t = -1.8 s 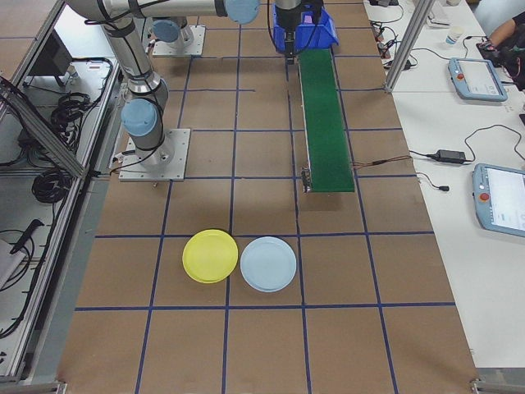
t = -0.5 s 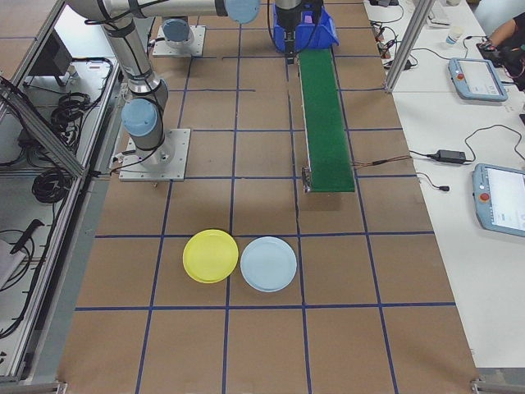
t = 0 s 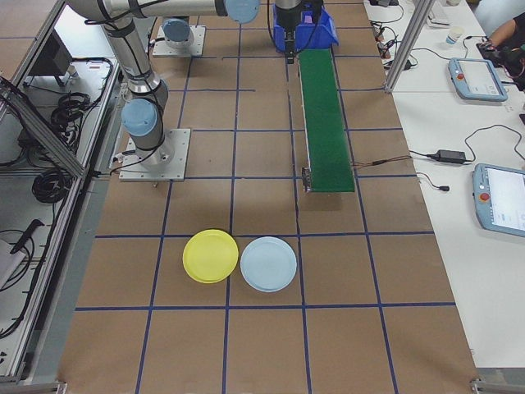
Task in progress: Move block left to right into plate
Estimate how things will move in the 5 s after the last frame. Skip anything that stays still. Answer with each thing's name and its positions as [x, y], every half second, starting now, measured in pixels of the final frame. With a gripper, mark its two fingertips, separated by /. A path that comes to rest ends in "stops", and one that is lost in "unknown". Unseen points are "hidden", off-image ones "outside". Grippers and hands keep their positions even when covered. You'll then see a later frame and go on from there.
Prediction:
yellow block: hidden hidden hidden hidden hidden hidden hidden [307, 29] [309, 40] [311, 51] [313, 58]
robot's left gripper: [292, 8]/[293, 18] [290, 16]/[291, 25] [289, 22]/[290, 30] [287, 30]/[287, 34] [289, 26]/[289, 29] [297, 5]/[297, 9] [305, 9]/[305, 14] [312, 33]/[312, 38] [316, 46]/[315, 52] [316, 47]/[315, 58] [319, 40]/[318, 51]
robot's right gripper: [292, 46]/[291, 64] [292, 46]/[291, 64] [292, 46]/[291, 64] [292, 46]/[291, 64] [292, 46]/[291, 64] [292, 46]/[291, 64] [292, 46]/[291, 64] [292, 46]/[291, 64] [293, 48]/[292, 66] [299, 62]/[295, 81] [302, 67]/[296, 86]

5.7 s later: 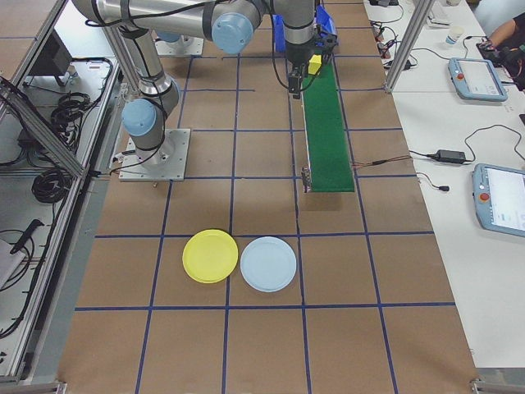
yellow block: [314, 65] [315, 70] [315, 76] [315, 80] [316, 85] [317, 90] [318, 96] [319, 101] [320, 106] [320, 112] [321, 118]
purple block: hidden hidden hidden hidden hidden hidden hidden [311, 17] [311, 22] [311, 30] [312, 37]
robot's left gripper: [319, 8]/[316, 19] [319, 1]/[311, 13] [318, 5]/[310, 16] [318, 11]/[310, 22] [316, 16]/[311, 27] [315, 18]/[311, 29] [313, 24]/[312, 30] [313, 23]/[312, 28] [313, 11]/[312, 15] [314, 17]/[314, 21] [312, 36]/[314, 39]
robot's right gripper: [305, 79]/[297, 99] [304, 86]/[299, 107] [313, 84]/[310, 106] [323, 88]/[323, 113] [320, 97]/[317, 121] [323, 88]/[321, 111] [319, 88]/[318, 111] [335, 97]/[335, 120] [338, 120]/[340, 143] [330, 136]/[333, 159] [329, 132]/[328, 155]

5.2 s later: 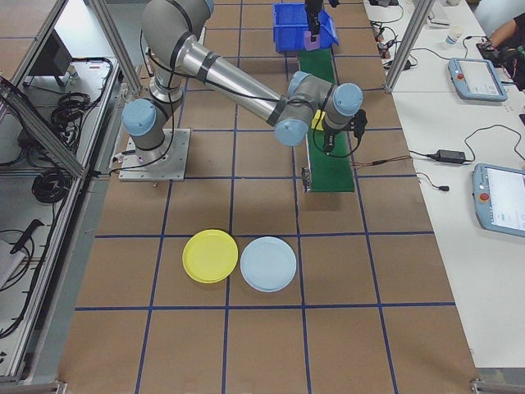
yellow block: [321, 120] [322, 126] [323, 131] [324, 137] [326, 144] [317, 180] [291, 216] [256, 235] [220, 254] [212, 258] [212, 258]
purple block: [312, 40] [313, 44] [315, 48] [316, 51] [316, 53] [316, 57] [317, 62] [318, 66] [318, 71] [319, 76] [320, 81]
robot's left gripper: [313, 40]/[315, 44] [313, 47]/[315, 52] [314, 47]/[316, 52] [317, 45]/[320, 54] [317, 42]/[320, 53] [313, 26]/[316, 36] outside/[294, 1] outside outside stops
robot's right gripper: [328, 124]/[326, 147] [327, 117]/[323, 138] [331, 118]/[327, 138] [324, 131]/[322, 142] [324, 141]/[324, 148] [322, 178]/[323, 184] [274, 240]/[275, 246] [212, 265]/[211, 273] [204, 247]/[202, 266] [208, 247]/[207, 270] [210, 251]/[210, 274]

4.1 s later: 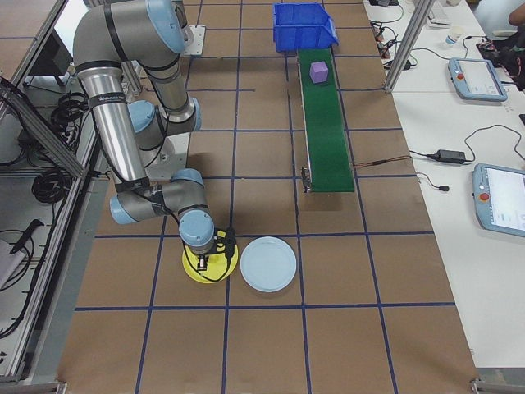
purple block: [318, 72] [319, 77] [320, 82] [321, 87] [321, 92] [322, 98] [323, 104] [324, 110] [324, 116] [325, 122] [327, 128]
robot's right gripper: [205, 245]/[203, 267] [208, 247]/[208, 270] [214, 253]/[214, 277] [245, 255]/[251, 280] [280, 231]/[292, 253] [313, 182]/[327, 199] [328, 132]/[342, 146] [334, 95]/[344, 108] [339, 92]/[344, 108] [330, 104]/[332, 120] [323, 115]/[326, 130]

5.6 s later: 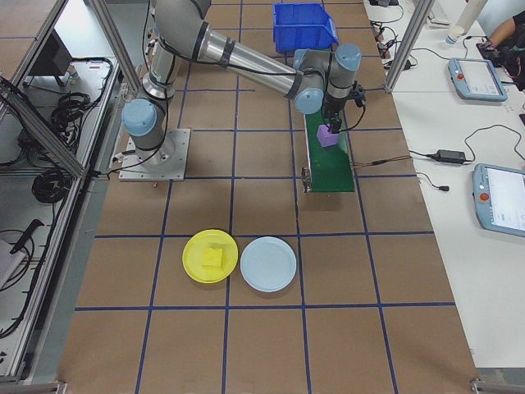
purple block: [328, 135] [330, 147] [331, 157] [329, 178] [319, 222] [301, 236] [284, 250] [270, 261] stops
robot's right gripper: [327, 119]/[331, 135] [330, 136]/[334, 154] [329, 153]/[331, 165] [331, 170]/[334, 180] [313, 224]/[316, 236] [274, 248]/[278, 271] [269, 253]/[275, 278] [270, 245]/[277, 274] [264, 210]/[268, 239] [275, 154]/[280, 181] [295, 114]/[307, 138]

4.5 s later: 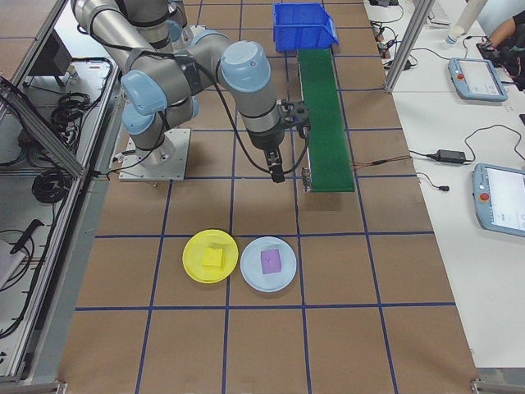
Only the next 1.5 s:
robot's right gripper: [275, 153]/[281, 180] [296, 113]/[307, 136] [316, 63]/[321, 86] [310, 44]/[309, 63]

